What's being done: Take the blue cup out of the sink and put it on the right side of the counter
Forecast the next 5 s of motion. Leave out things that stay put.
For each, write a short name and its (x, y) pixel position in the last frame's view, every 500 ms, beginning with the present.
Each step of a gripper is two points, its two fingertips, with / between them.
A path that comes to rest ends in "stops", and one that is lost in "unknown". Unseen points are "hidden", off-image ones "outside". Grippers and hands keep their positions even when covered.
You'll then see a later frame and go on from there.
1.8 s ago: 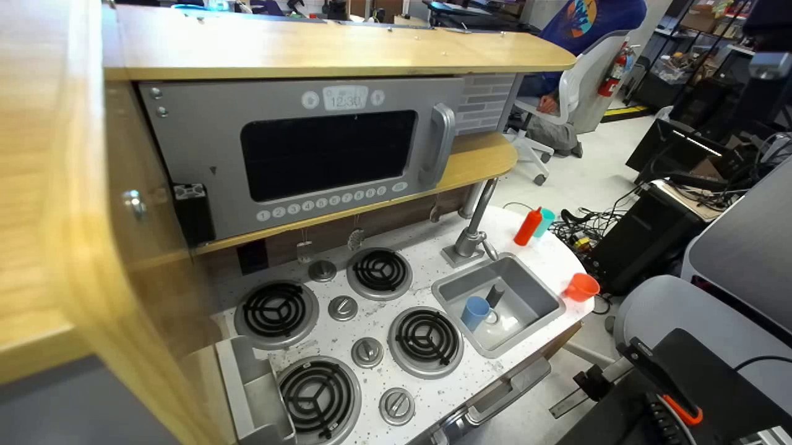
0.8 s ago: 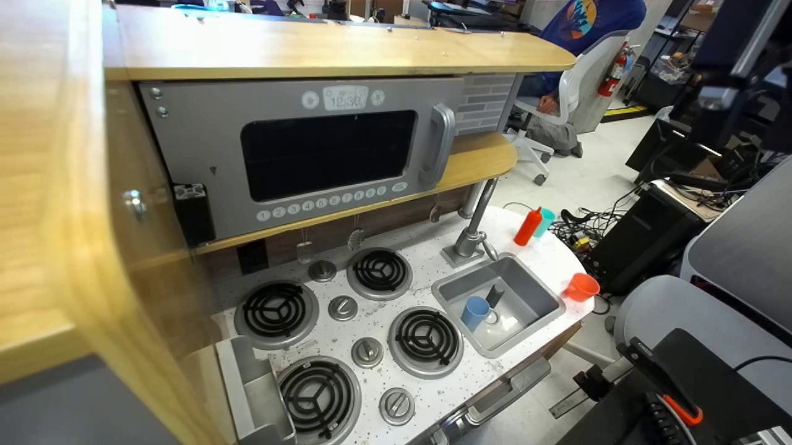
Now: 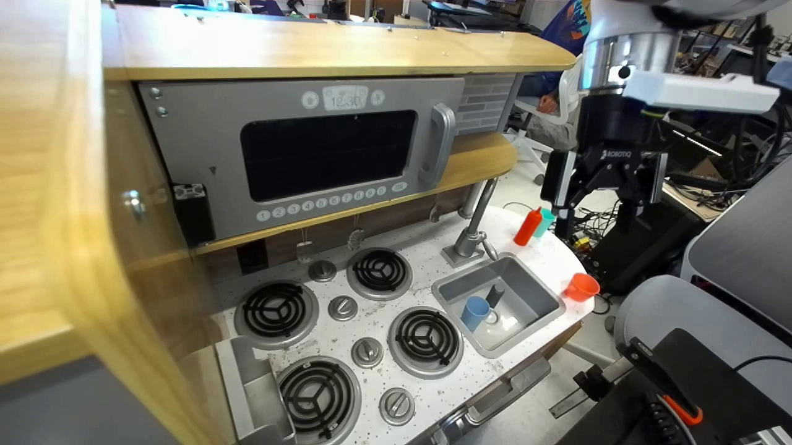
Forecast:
gripper: (624, 231)/(569, 235) (595, 261)/(544, 269) (581, 251)/(534, 260) (559, 257)/(516, 262) (537, 264)/(496, 269) (545, 281)/(508, 293) (544, 288)/(513, 305) (527, 286)/(499, 306) (516, 285)/(490, 307) (503, 286)/(480, 309) (500, 287)/(478, 311)

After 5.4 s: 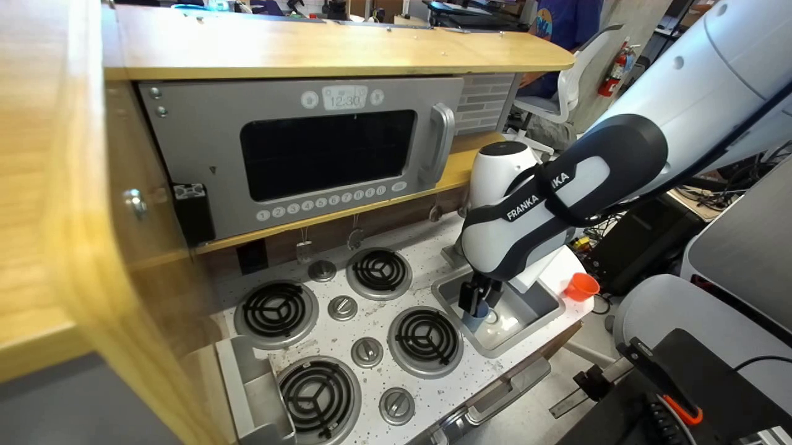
blue cup: (475, 313) (473, 311) (471, 308) (468, 306) (462, 301) (456, 296) (456, 292) (492, 288) (506, 257) (521, 224) (553, 197)
gripper: (495, 289)/(474, 314) (486, 300)/(475, 313) (478, 301)/(477, 302) (475, 299)/(473, 299) (465, 292)/(463, 292) (464, 292)/(462, 292) (465, 293)/(464, 293) (504, 288)/(503, 288) (523, 253)/(521, 252) (532, 217)/(531, 216) (567, 200)/(566, 199)

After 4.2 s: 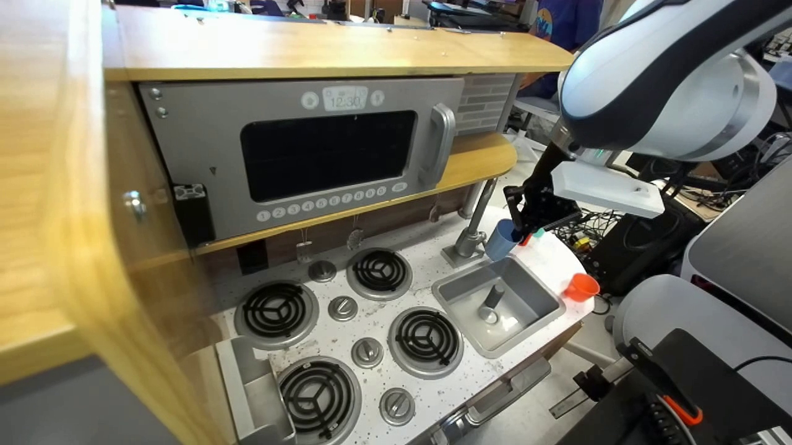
blue cup: (502, 240) (534, 213) (552, 192) (559, 186) (567, 193) (558, 210) (549, 227) (546, 241) (547, 253) (540, 253) (537, 251)
gripper: (519, 239)/(517, 239) (549, 207)/(547, 206) (565, 194)/(563, 193) (571, 188)/(570, 186) (578, 202)/(578, 201) (583, 209)/(582, 208) (566, 229)/(565, 228) (555, 247)/(554, 246) (557, 260)/(556, 259) (547, 255)/(544, 251) (552, 256)/(538, 234)

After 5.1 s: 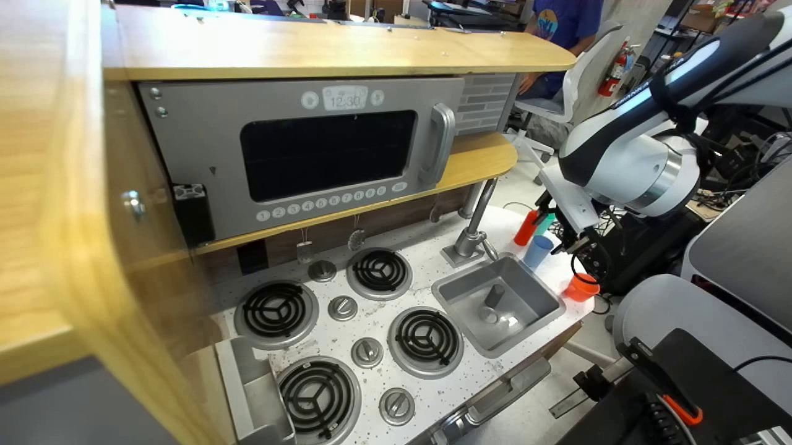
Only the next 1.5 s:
gripper: (553, 252)/(536, 226) (542, 233)/(521, 201) (573, 240)/(535, 213) (613, 245)/(561, 229)

